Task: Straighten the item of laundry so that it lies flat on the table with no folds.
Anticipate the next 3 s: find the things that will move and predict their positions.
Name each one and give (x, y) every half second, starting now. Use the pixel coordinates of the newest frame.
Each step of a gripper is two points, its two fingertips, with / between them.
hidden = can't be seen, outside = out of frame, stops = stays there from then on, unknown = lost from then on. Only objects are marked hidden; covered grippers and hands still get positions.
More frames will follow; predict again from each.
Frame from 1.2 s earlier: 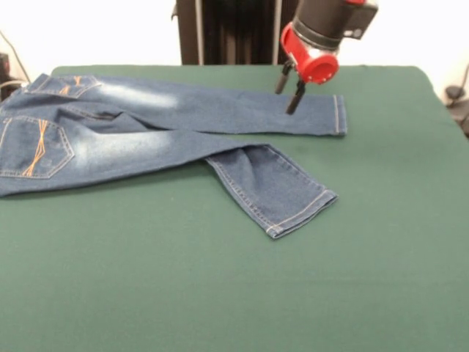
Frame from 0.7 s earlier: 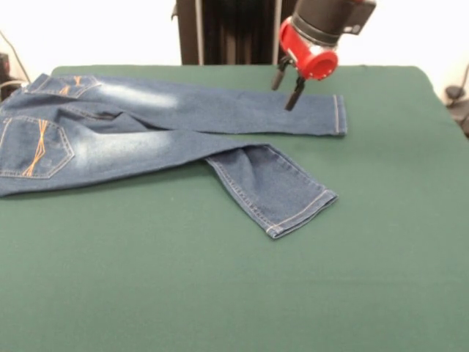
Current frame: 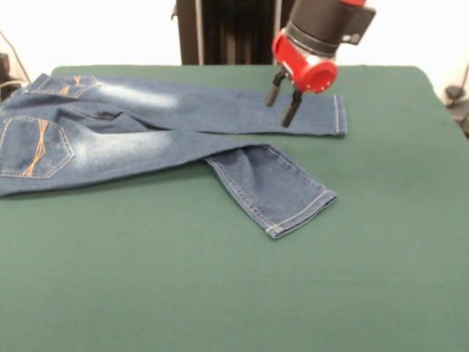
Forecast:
gripper: (281, 122)/(270, 107) (296, 156)/(282, 140) (317, 193)/(301, 176) (327, 215)/(311, 197) (327, 220)/(312, 202) (322, 217)/(322, 217) (324, 213)/(324, 213)

